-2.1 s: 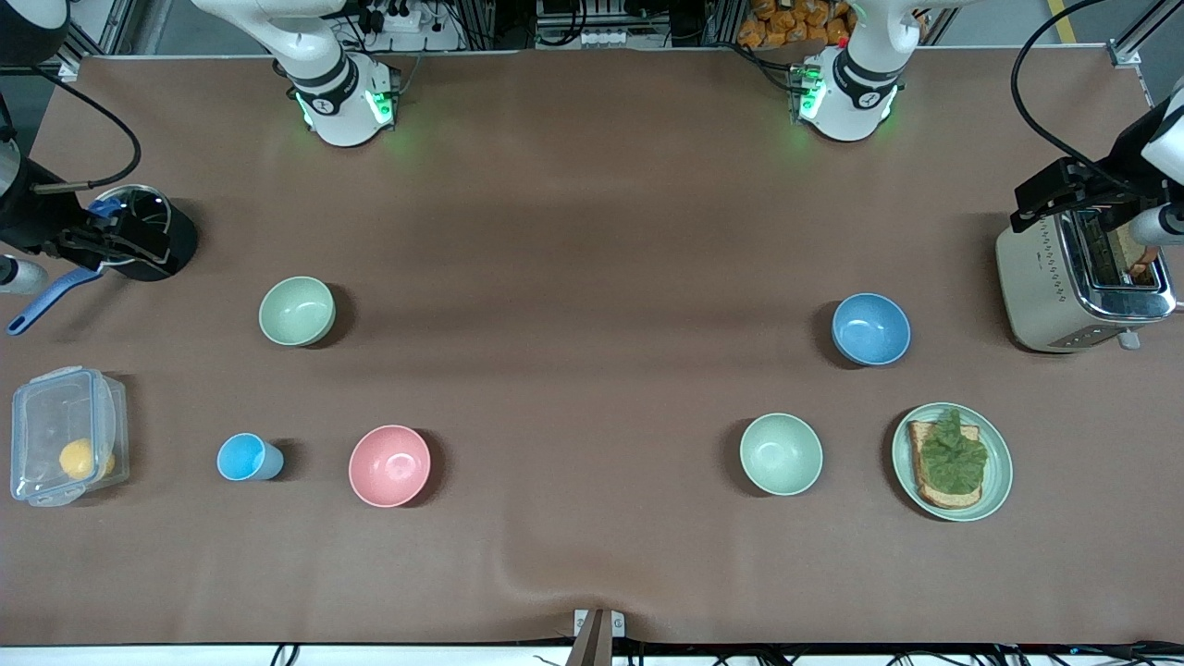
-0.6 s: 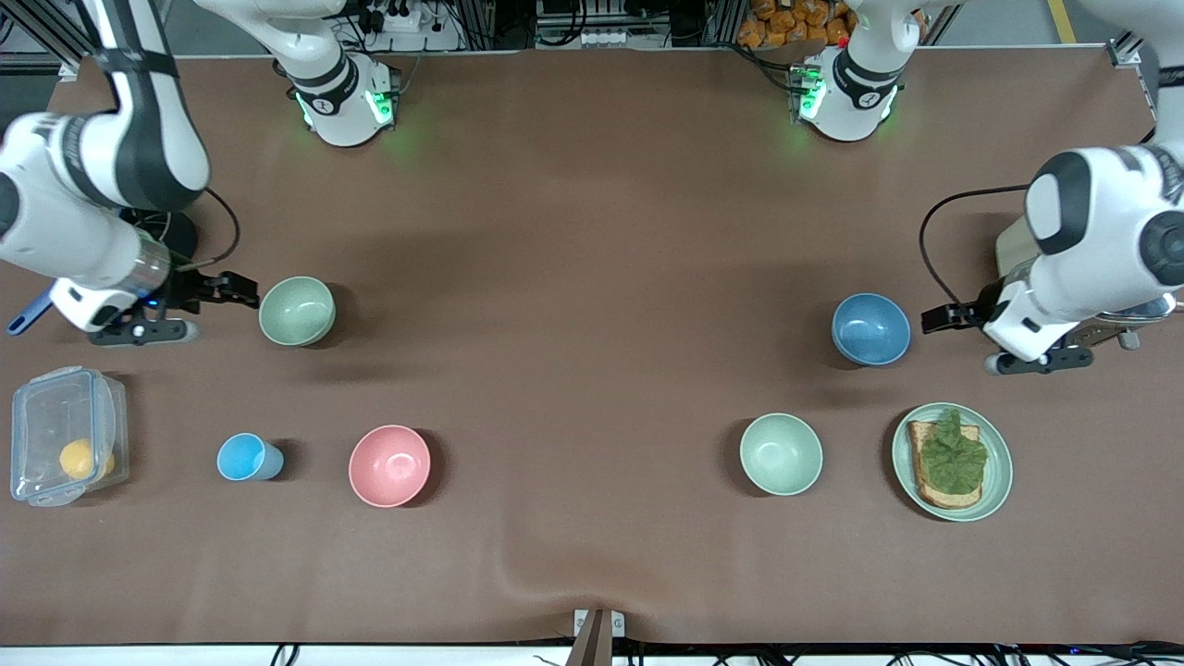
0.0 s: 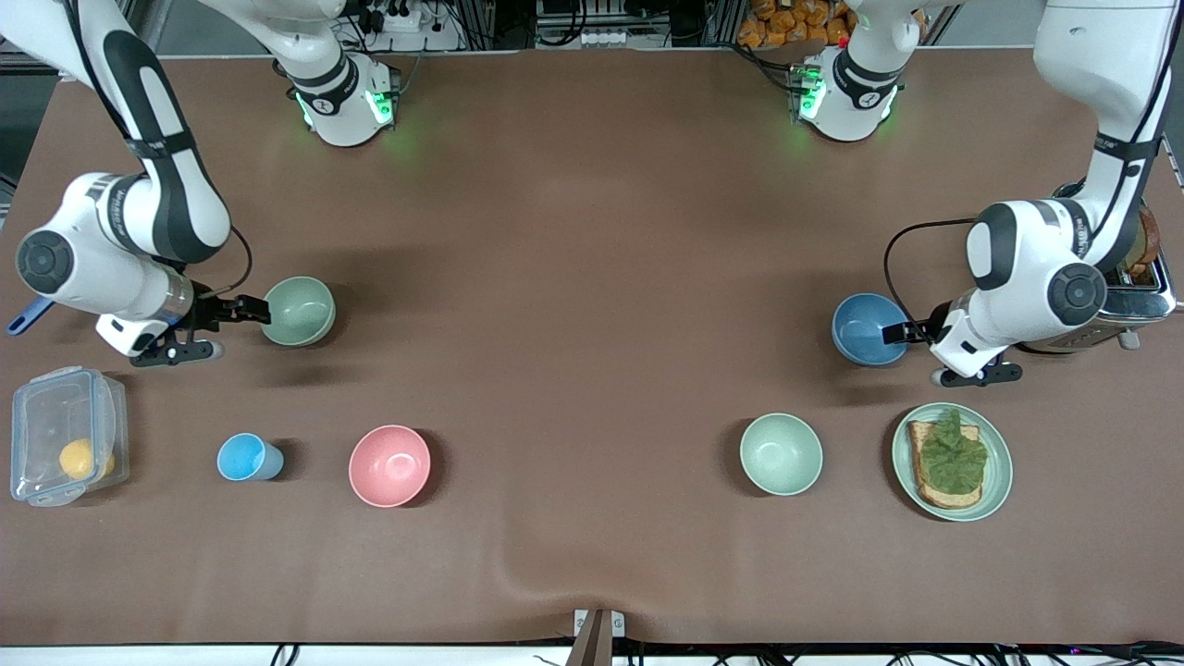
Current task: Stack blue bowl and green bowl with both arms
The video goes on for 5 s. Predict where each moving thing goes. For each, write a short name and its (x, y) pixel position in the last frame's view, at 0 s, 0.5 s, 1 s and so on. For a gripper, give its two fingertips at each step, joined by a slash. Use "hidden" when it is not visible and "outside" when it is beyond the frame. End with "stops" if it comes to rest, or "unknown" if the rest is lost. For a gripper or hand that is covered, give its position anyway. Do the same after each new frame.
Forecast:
green bowl: (296, 311) (297, 311) (310, 313) (322, 314) (401, 305) (488, 295) (561, 287) (591, 287) (600, 288) stops
blue bowl: (870, 329) (870, 329) (871, 330) (873, 331) (885, 345) (898, 362) (895, 371) (838, 362) (792, 353) (748, 344) (722, 342)
robot's left gripper: (888, 340)/(935, 335) (885, 333)/(929, 327) (888, 330)/(920, 326) (899, 330)/(903, 330) (906, 344)/(908, 343) (929, 364)/(931, 363) (938, 373)/(942, 373) (872, 364)/(875, 364) (823, 352)/(825, 352) (779, 343)/(781, 343) (757, 339)/(760, 339)
robot's right gripper: (217, 327)/(265, 320) (245, 334)/(276, 330) (272, 329)/(275, 328) (292, 318)/(295, 318) (372, 302)/(374, 303) (462, 286)/(465, 287) (538, 275)/(540, 276) (567, 274)/(569, 275) (574, 274)/(576, 275) (577, 276)/(583, 280) (558, 267)/(588, 294)

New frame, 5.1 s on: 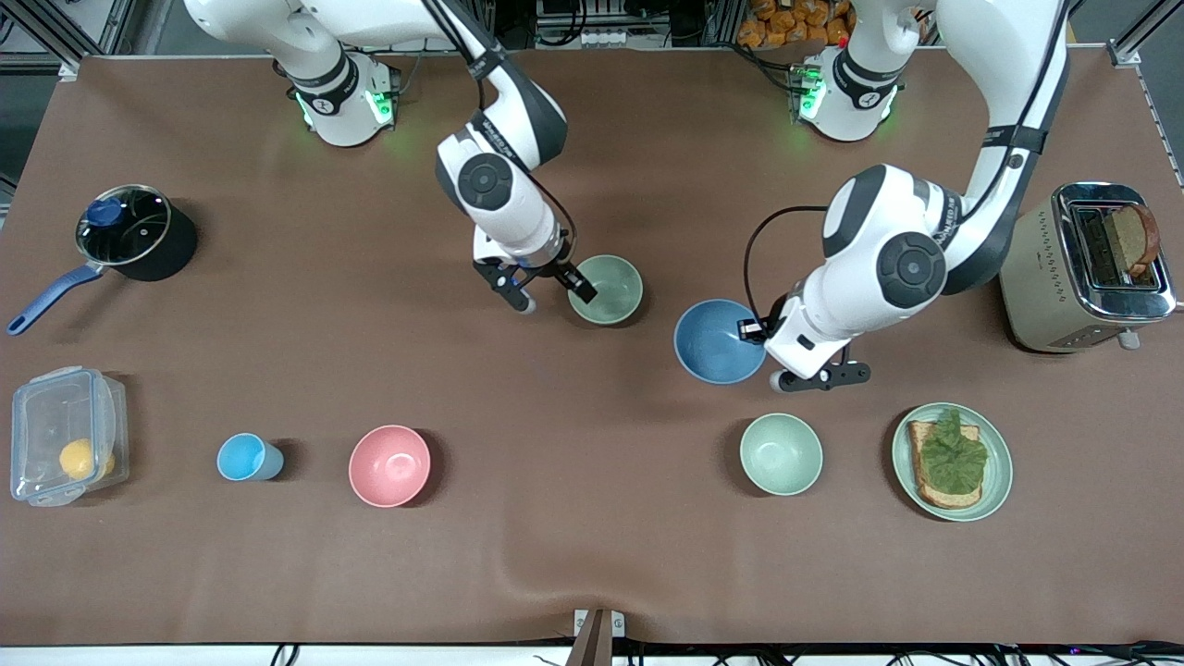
blue bowl: (720, 342) (684, 327) (664, 318) (643, 306) (622, 292) (612, 287) stops
robot's left gripper: (754, 339)/(757, 338) (721, 324)/(724, 324) (699, 313)/(702, 313) (677, 302)/(680, 301) (656, 287)/(659, 287) (647, 281)/(649, 281) (637, 282)/(640, 282) (629, 285)/(643, 283) (608, 293)/(653, 281) (702, 320)/(753, 300) (847, 316)/(903, 287)
robot's right gripper: (555, 268)/(586, 297) (542, 278)/(562, 319) (544, 282)/(559, 324) (549, 280)/(564, 322) (552, 281)/(567, 322) (552, 281)/(567, 322) (552, 282)/(567, 323) (551, 282)/(566, 323) (531, 279)/(549, 321) (423, 262)/(449, 306) (315, 249)/(350, 293)

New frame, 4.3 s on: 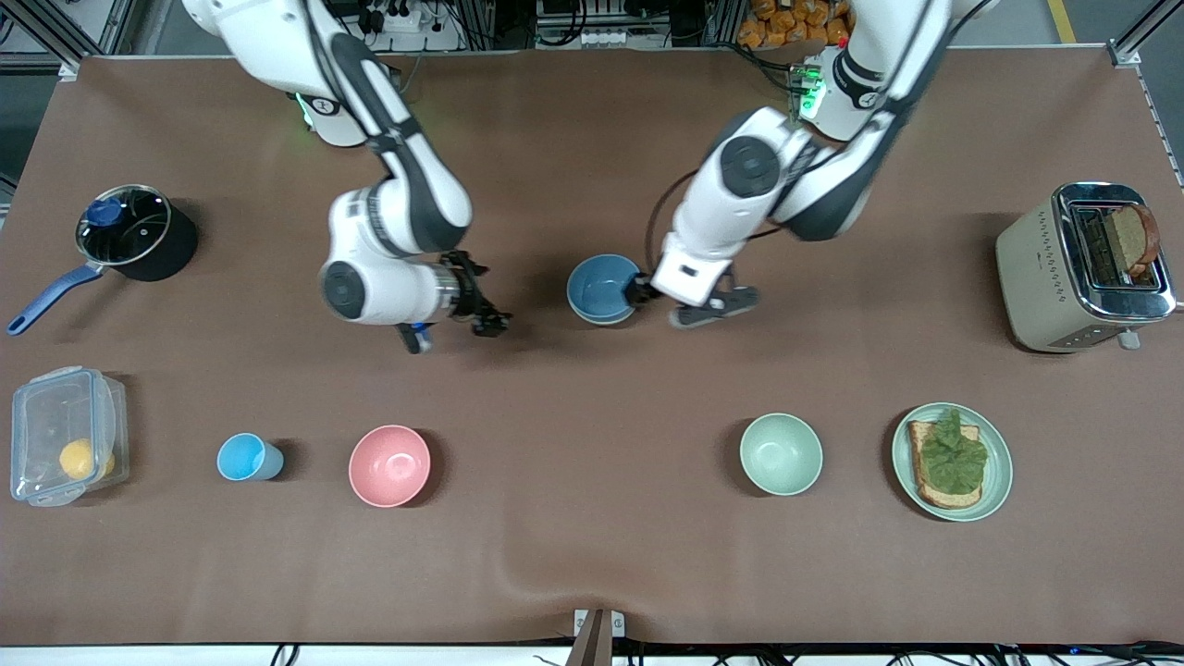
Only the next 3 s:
robot's left gripper: (641, 309)/(689, 294) (779, 323)/(831, 295) (881, 313)/(941, 287) (955, 299)/(1026, 283) (981, 276)/(1056, 266) (981, 263)/(1057, 253) (984, 244)/(1062, 237)
robot's right gripper: (483, 272)/(505, 315) (355, 253)/(386, 296) (261, 253)/(302, 294) (165, 262)/(210, 297) (72, 206)/(133, 223) (80, 224)/(145, 234) (82, 231)/(148, 239)

